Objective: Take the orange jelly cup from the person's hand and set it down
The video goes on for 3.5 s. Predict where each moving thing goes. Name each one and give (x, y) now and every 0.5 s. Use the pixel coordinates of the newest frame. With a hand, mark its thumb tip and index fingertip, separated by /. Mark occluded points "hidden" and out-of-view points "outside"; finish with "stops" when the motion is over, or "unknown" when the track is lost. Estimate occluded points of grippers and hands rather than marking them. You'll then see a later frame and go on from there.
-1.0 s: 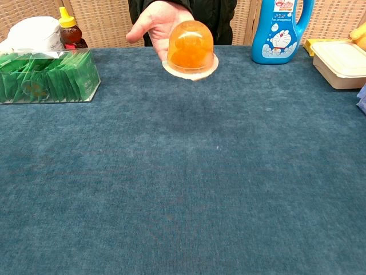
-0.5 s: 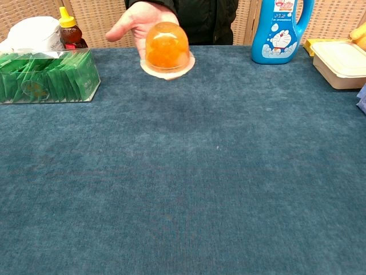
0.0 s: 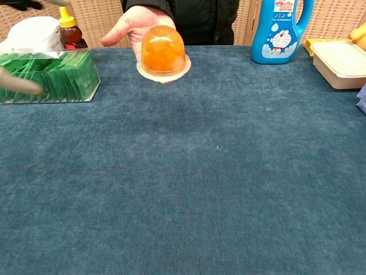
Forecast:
orange jelly cup: (164, 55) (164, 57) (163, 49) (163, 44) (173, 9) (118, 68) (100, 115) (116, 135)
human hand: (102, 42)/(155, 71) (101, 43)/(155, 73) (99, 45)/(156, 68) (96, 43)/(157, 63) (98, 36)/(160, 58) (97, 36)/(156, 58) (98, 34)/(157, 55) (99, 32)/(157, 53)
five-fingered robot hand: (42, 91)/(67, 2) (146, 94)/(171, 19) (165, 81)/(181, 31) (170, 74)/(181, 29) (181, 45)/(193, 0) (122, 105)/(141, 50) (97, 138)/(115, 93) (97, 143)/(118, 79)

